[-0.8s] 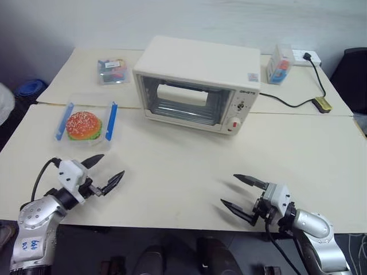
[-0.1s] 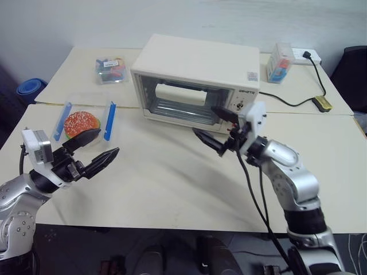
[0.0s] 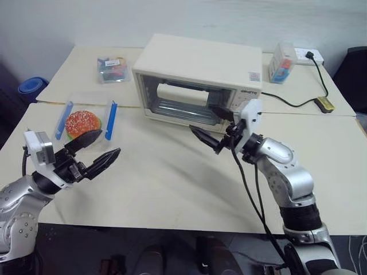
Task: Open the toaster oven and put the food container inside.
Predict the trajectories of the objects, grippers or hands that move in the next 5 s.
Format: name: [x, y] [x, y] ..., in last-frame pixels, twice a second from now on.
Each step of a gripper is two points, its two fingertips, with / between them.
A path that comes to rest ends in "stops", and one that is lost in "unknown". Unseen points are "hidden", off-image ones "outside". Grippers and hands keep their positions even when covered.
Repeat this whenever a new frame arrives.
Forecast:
glass oven door with white handle: [183, 101] [183, 101] [183, 101] [183, 101] [180, 111] [177, 121] [176, 135] [175, 143] stops
left gripper: [102, 130]/[120, 148] [107, 143]/[126, 159] [107, 141]/[125, 157] [107, 138]/[126, 155] [104, 126]/[121, 141] [117, 102]/[125, 109] [138, 121]/[139, 123] [141, 143]/[144, 147] [67, 166]/[87, 168] [48, 158]/[63, 160] [79, 136]/[80, 139]
right gripper: [209, 107]/[189, 125] [194, 113]/[177, 135] [195, 105]/[177, 126] [203, 100]/[184, 118] [201, 119]/[184, 141] [196, 137]/[182, 164] [214, 155]/[202, 181] [236, 152]/[223, 177] [231, 141]/[219, 170] [224, 141]/[214, 171] [224, 142]/[215, 172]

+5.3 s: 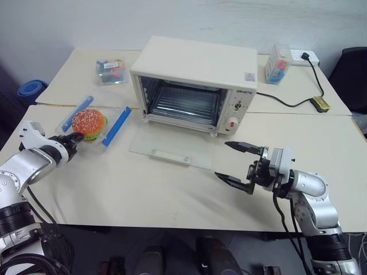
glass oven door with white handle: [174, 144] [175, 144] [177, 144] [173, 143] [173, 143] [179, 144] [176, 142] [173, 142] [173, 142] [173, 136] [174, 110]
clear food container with blue clips: [95, 120] [95, 121] [129, 121] [175, 129] [177, 133] [184, 130] [183, 113] [179, 98] stops
toy hamburger: [89, 124] [84, 125] [116, 120] [160, 123] [163, 126] [170, 123] [168, 109] [166, 92] stops
white toaster oven: [194, 84] [196, 83] [199, 82] [193, 81] [193, 81] [201, 82] [196, 81] [188, 78] stops
left gripper: [83, 135]/[83, 137] [67, 132]/[67, 135] [95, 117]/[94, 122] [144, 111]/[143, 118] [145, 108]/[145, 111] [145, 151]/[146, 153] [158, 129]/[159, 131] [166, 107]/[167, 109] [139, 128]/[144, 143] [114, 139]/[124, 163] [103, 120]/[118, 137]
right gripper: [225, 143]/[214, 172] [224, 141]/[214, 171] [230, 144]/[218, 172] [236, 145]/[222, 172] [225, 150]/[214, 172] [194, 163]/[193, 166] [194, 135]/[194, 138] [190, 110]/[190, 112] [204, 137]/[204, 139] [214, 151]/[213, 152] [207, 116]/[207, 118]

